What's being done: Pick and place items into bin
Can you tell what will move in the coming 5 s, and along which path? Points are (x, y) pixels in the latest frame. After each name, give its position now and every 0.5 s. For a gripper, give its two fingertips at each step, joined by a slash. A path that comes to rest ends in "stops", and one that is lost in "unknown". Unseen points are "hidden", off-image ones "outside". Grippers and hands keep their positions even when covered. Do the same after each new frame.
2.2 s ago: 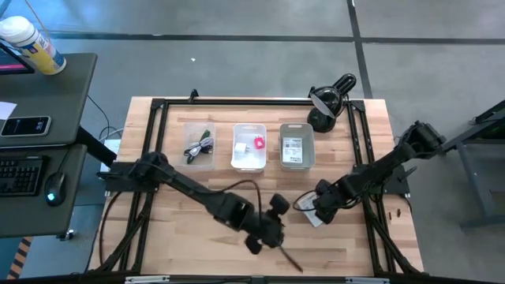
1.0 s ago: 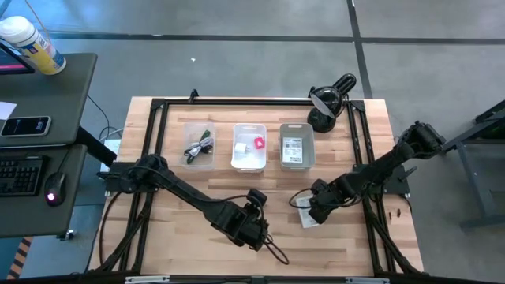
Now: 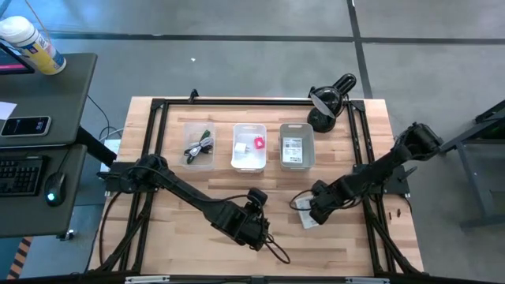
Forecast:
white labeled packet: (309, 211) (301, 213) (299, 215) stops
robot's left gripper: (260, 212)/(259, 213) (261, 212)/(260, 213) (270, 230)/(269, 231) (283, 234)/(282, 235) (280, 232)/(280, 232) (287, 226)/(287, 226) stops
robot's right gripper: (322, 209)/(326, 205) (313, 207)/(317, 203) (308, 208)/(311, 204) (305, 214)/(307, 210) (307, 213)/(310, 209) (308, 213)/(310, 210) (306, 211)/(308, 208) (306, 209)/(308, 206) (305, 206)/(307, 203) (305, 210)/(307, 207) (304, 211)/(306, 208)

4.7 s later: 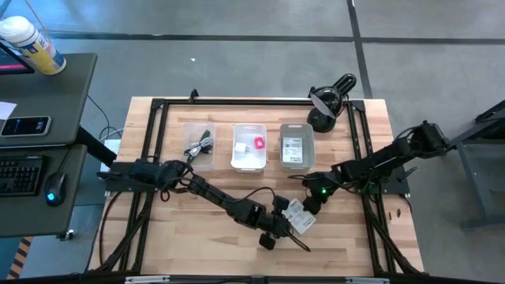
robot's left gripper: (287, 225)/(287, 225) (287, 225)/(287, 225) (287, 225)/(287, 225) (287, 225)/(287, 225) (286, 225)/(286, 225) (287, 222)/(287, 222) (287, 222)/(287, 222) (288, 223)/(288, 223) (280, 224)/(280, 224) (273, 221)/(273, 221) (255, 213)/(255, 213)
robot's right gripper: (303, 210)/(306, 207) (303, 212)/(305, 209) (305, 213)/(308, 210) (300, 219)/(302, 216) (299, 221)/(301, 218) (298, 223)/(298, 221) (299, 220)/(300, 218) (300, 219)/(300, 218) (300, 219)/(300, 218) (298, 220)/(299, 219) (294, 220)/(294, 219)

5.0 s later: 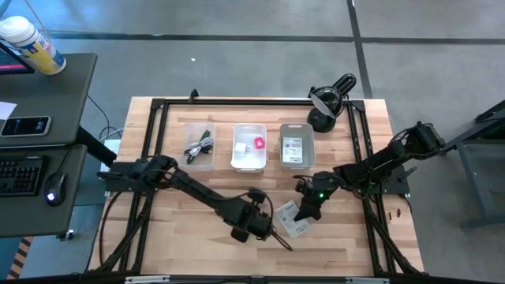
white labeled packet: (293, 219) (291, 200) (299, 178) (305, 159) (307, 147) (303, 146) (299, 146) (297, 147) (297, 150) stops
robot's left gripper: (255, 213)/(255, 213) (247, 211)/(247, 211) (247, 212)/(247, 212) (254, 202)/(254, 202) (255, 200)/(255, 200) stops
robot's right gripper: (294, 220)/(294, 219) (293, 202)/(292, 201) (301, 179)/(300, 178) (307, 161)/(308, 161) (308, 148)/(309, 147) (304, 147)/(305, 146) (299, 146)/(300, 145) stops

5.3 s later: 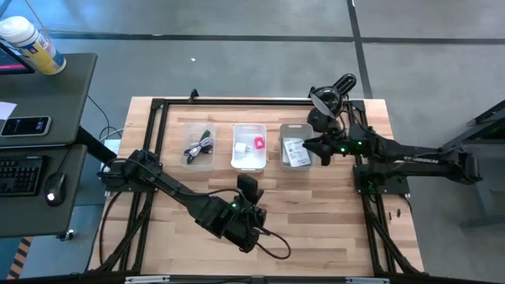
robot's left gripper: (262, 192)/(262, 192) (268, 169)/(268, 169) (284, 159)/(284, 159) (282, 139)/(282, 139) (258, 130)/(258, 130) (236, 140)/(236, 140) (215, 140)/(215, 140) (197, 135)/(197, 135) (200, 141)/(200, 141) (191, 138)/(191, 138) (189, 141)/(189, 141)
robot's right gripper: (302, 145)/(303, 142) (315, 146)/(314, 142) (323, 144)/(323, 138) (333, 142)/(334, 137) (339, 136)/(341, 130) (328, 138)/(329, 133) (328, 132)/(330, 128) (328, 131)/(330, 127) (328, 132)/(330, 127) (334, 129)/(336, 124) (326, 142)/(327, 137)

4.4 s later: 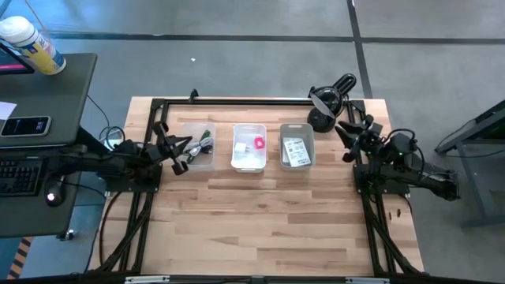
robot's left gripper: (193, 138)/(193, 138) (188, 141)/(188, 141) (193, 146)/(193, 146) (195, 150)/(195, 150) (197, 159)/(197, 159) (198, 163)/(198, 163) stops
robot's right gripper: (336, 126)/(338, 122) (327, 140)/(328, 135) (323, 146)/(324, 141) (321, 151)/(323, 146) (321, 152)/(323, 147) (318, 153)/(319, 148) (316, 157)/(318, 152) stops

